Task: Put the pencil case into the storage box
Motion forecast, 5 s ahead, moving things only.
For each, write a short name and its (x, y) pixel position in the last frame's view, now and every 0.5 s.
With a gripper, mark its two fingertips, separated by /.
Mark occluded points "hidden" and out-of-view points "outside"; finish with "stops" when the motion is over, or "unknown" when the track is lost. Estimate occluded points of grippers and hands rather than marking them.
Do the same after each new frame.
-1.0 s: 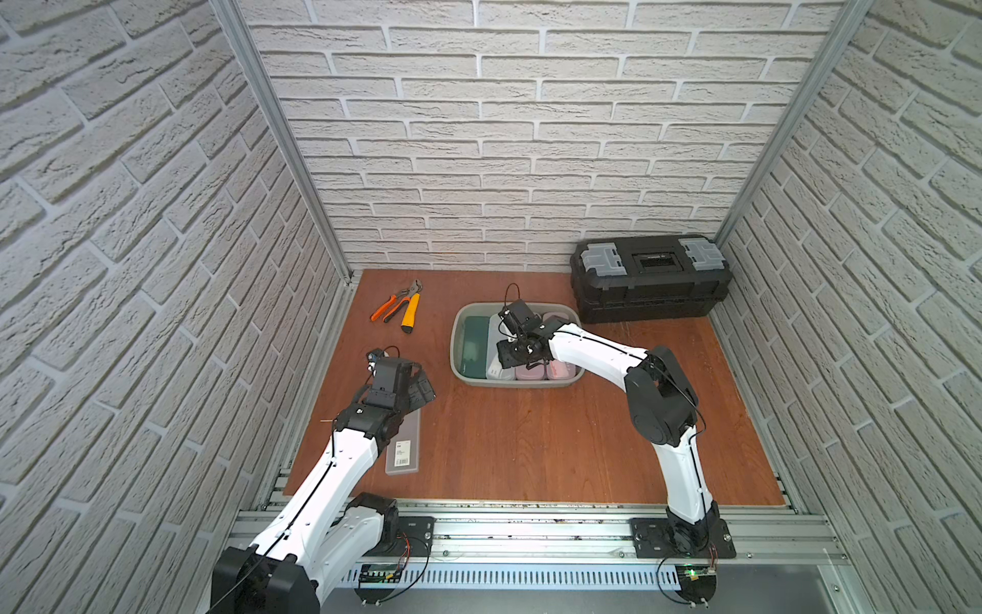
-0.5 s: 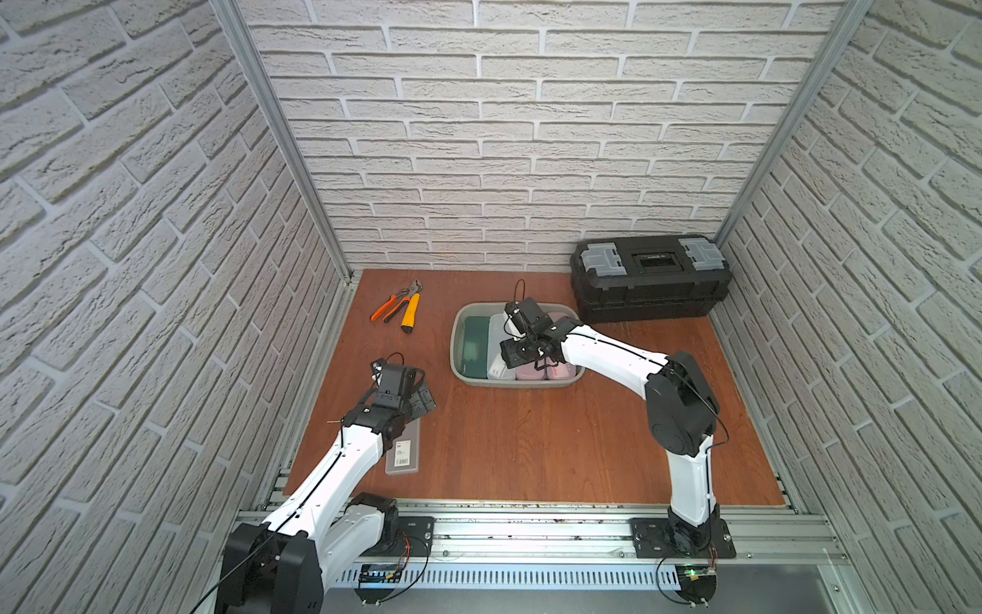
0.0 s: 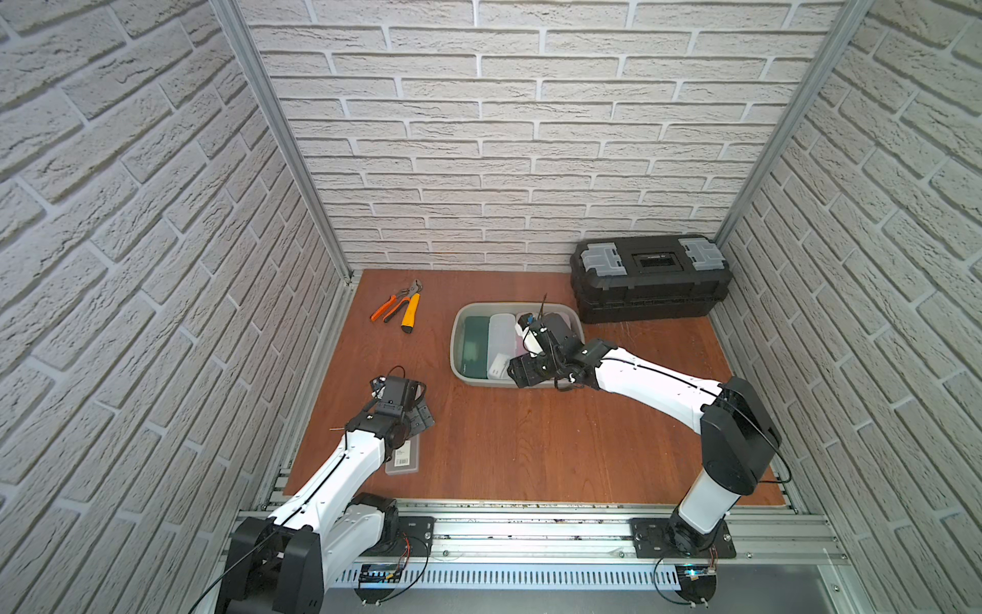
translucent grey pencil case: (404, 437) (404, 437) (405, 432) (412, 424) (417, 378) (450, 339) (477, 333) (476, 341) stops
robot's left gripper: (386, 435)/(421, 415) (389, 452)/(427, 434) (392, 456)/(428, 439) (402, 447)/(431, 436) (401, 405)/(432, 395) (447, 344)/(475, 342) (464, 344)/(491, 344) (462, 345)/(494, 346) (463, 322)/(498, 322) (484, 345)/(517, 344) (483, 346)/(516, 345)
robot's right gripper: (508, 373)/(532, 363) (513, 380)/(537, 370) (516, 384)/(540, 373) (517, 383)/(541, 371) (518, 380)/(542, 368) (530, 362)/(556, 352) (541, 364)/(568, 354) stops

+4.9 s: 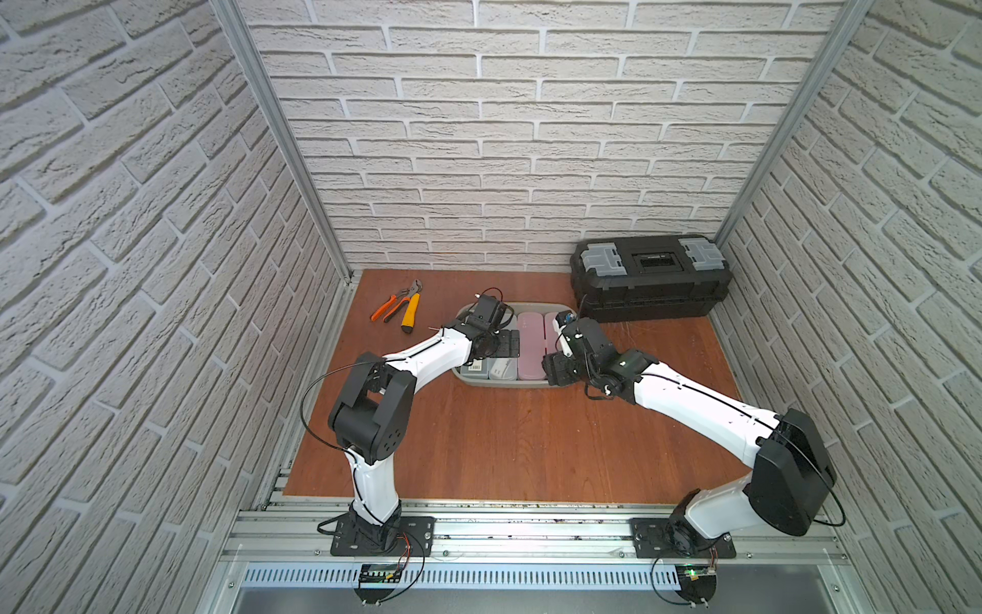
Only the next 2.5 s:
robot's left gripper: (483, 346)/(517, 345) (474, 322)/(511, 326) (383, 360)/(424, 359) (344, 392)/(385, 381) (357, 364)/(395, 357) (368, 358)/(405, 356)
robot's right gripper: (543, 364)/(570, 357) (553, 354)/(590, 346) (631, 360)/(670, 365) (638, 365)/(676, 370) (624, 357)/(661, 357) (620, 356)/(656, 354)

